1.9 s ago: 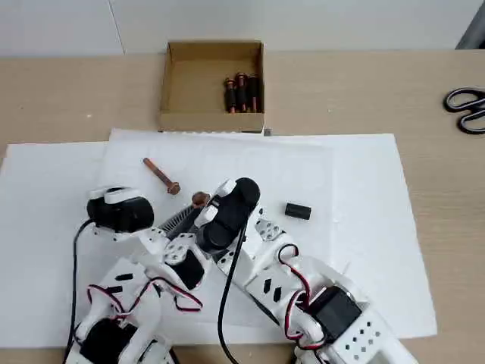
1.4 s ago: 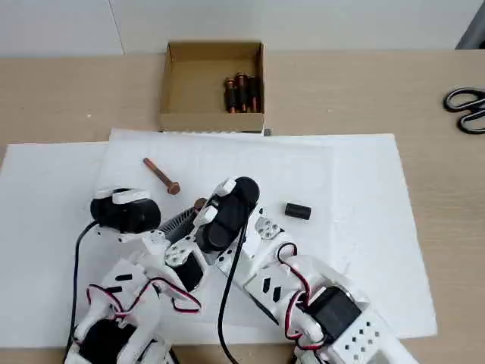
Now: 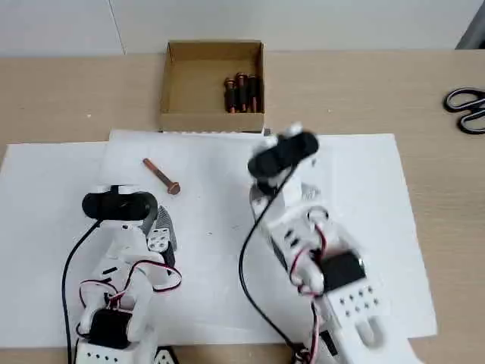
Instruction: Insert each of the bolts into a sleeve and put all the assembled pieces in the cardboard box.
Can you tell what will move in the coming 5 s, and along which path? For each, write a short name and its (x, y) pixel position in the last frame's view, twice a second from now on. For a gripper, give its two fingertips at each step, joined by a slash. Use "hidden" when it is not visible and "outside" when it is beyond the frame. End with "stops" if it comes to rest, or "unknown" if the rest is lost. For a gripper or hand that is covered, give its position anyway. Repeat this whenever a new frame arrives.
black sleeve: (265, 187) hidden hidden hidden hidden (240, 88) stops
right gripper: (255, 190)/(271, 183) (242, 123)/(257, 117) (231, 84)/(245, 79) (226, 86)/(244, 79) (228, 88)/(252, 80) (238, 108)/(257, 95) (260, 156)/(271, 136) (277, 191)/(284, 167) (288, 209)/(293, 183) (295, 219)/(299, 195) (296, 218)/(300, 200)

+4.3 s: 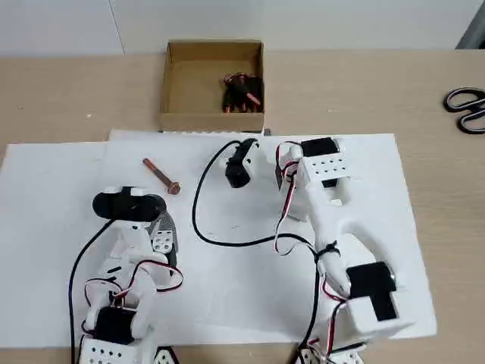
black sleeve: hidden hidden hidden (311, 207) (348, 209) hidden hidden hidden hidden hidden hidden
left gripper: (158, 206)/(164, 209) (158, 206)/(164, 209) (158, 206)/(164, 209) (158, 206)/(164, 209) (156, 205)/(163, 207) (139, 200)/(145, 203) (126, 167)/(139, 166) (126, 157)/(152, 152) (140, 174)/(165, 157) (148, 184)/(174, 168) (153, 188)/(174, 178)
right gripper: (294, 219)/(299, 193) (296, 218)/(300, 198) (297, 215)/(301, 199) (307, 212)/(314, 197) (343, 213)/(355, 200) (380, 237)/(394, 229) (393, 256)/(406, 252) (399, 259)/(413, 257) stops

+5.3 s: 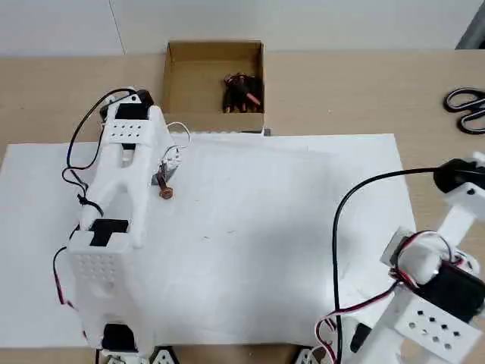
copper bolt: (161, 179) (161, 179) (162, 179) (163, 180) (162, 181) (158, 180) (153, 177) stops
left gripper: (154, 184)/(164, 181) (155, 180)/(162, 179) (153, 180)/(173, 170) (153, 182)/(180, 165) (157, 188)/(171, 179) (156, 188)/(164, 180) (152, 184)/(157, 174) (141, 177)/(153, 172) (127, 170)/(150, 170) (113, 163)/(146, 168) (129, 162)/(149, 176)

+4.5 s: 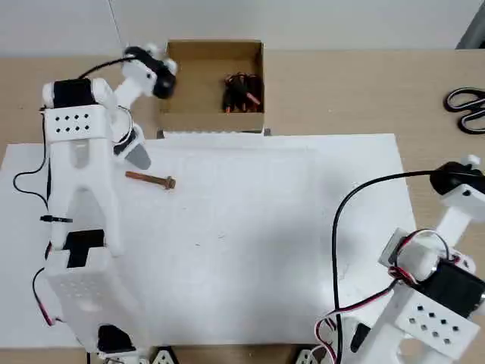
copper bolt: (151, 180) (151, 180) (151, 180) (156, 174) (161, 166) hidden (145, 79) (152, 126) (160, 167) (178, 185) (194, 202)
black sleeve: hidden hidden hidden hidden hidden hidden (377, 234) (351, 219) (320, 210) (269, 225) (229, 237)
white foam sheet: (202, 237) (202, 237) (202, 237) (205, 232) (207, 227) stops
left gripper: (113, 163)/(146, 168) (129, 162)/(149, 176) (145, 162)/(151, 183) (155, 165)/(158, 181) (162, 162)/(164, 173) (152, 131)/(157, 139) (139, 78)/(148, 85) (144, 119)/(157, 121) (151, 155)/(166, 153) (165, 174)/(180, 170) (179, 191)/(193, 187)
right gripper: (397, 259)/(411, 259) (396, 258)/(410, 257) (396, 256)/(409, 255) (396, 256)/(409, 255) (396, 256)/(409, 255) (384, 248)/(399, 247) (368, 237)/(385, 236) (340, 222)/(360, 218) (308, 213)/(329, 207) (262, 230)/(279, 220) (224, 244)/(239, 231)

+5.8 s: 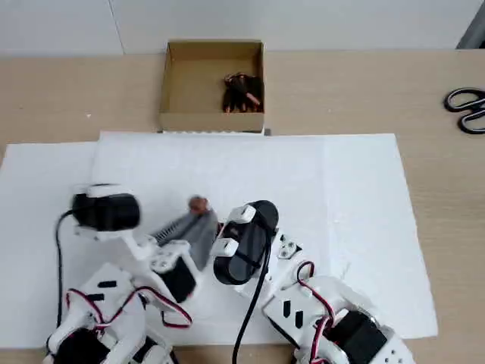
copper bolt: (212, 221) (222, 234) (243, 227) (265, 200) (261, 146) (258, 92) (255, 59) hidden (214, 98) (189, 97) (183, 97)
black sleeve: hidden hidden hidden hidden hidden hidden (255, 58) hidden (213, 102) (189, 102) (183, 102)
left gripper: (198, 211)/(212, 209) (197, 225)/(220, 244) (188, 225)/(206, 242) (173, 218)/(182, 221) (163, 218)/(171, 220) (153, 217)/(160, 219) (147, 217)/(154, 218) stops
right gripper: (223, 245)/(237, 233) (222, 245)/(237, 233) (238, 234)/(253, 223) (258, 208)/(274, 198) (253, 152)/(269, 143) (249, 95)/(265, 88) (240, 67)/(260, 57) (224, 81)/(251, 62) (233, 71)/(267, 45) (251, 71)/(264, 63) (295, 87)/(310, 81)

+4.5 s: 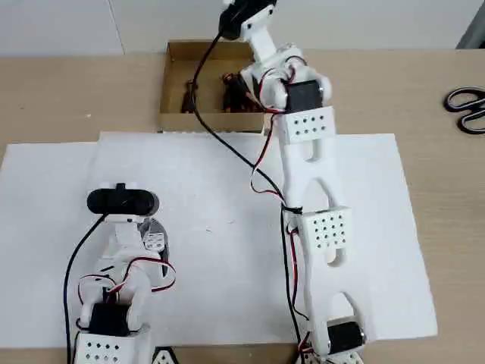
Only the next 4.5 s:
copper bolt: (189, 97) (183, 97) (178, 97) (173, 97) stops
black sleeve: (189, 102) (183, 102) (177, 102) (172, 102) stops
right gripper: (251, 71)/(264, 63) (295, 87)/(310, 81) (340, 103)/(356, 99) (370, 130)/(387, 127) (345, 203)/(355, 200) (330, 227)/(338, 225) (325, 232)/(333, 229) stops

